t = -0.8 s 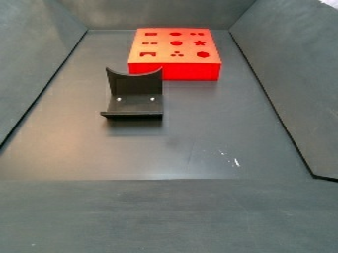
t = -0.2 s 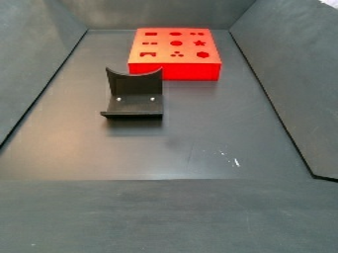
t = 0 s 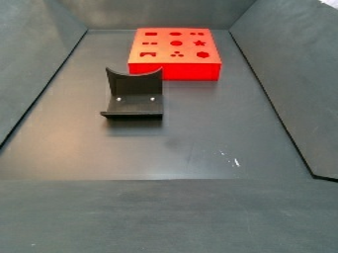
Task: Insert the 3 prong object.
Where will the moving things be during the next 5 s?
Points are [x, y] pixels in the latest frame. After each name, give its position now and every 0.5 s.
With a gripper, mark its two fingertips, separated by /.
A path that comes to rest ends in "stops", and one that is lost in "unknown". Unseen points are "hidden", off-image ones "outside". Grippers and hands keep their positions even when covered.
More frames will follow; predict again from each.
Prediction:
brown three-prong peg: hidden hidden [183, 1] [181, 10] [177, 21] [176, 22] [174, 18] [176, 26] [179, 33] [178, 39] [178, 45]
robot gripper: outside outside outside outside [166, 15]/[184, 10] [165, 16]/[183, 11] [164, 11]/[181, 6] [166, 19]/[183, 14] [169, 27]/[185, 22] [168, 35]/[184, 29] [168, 42]/[184, 36]

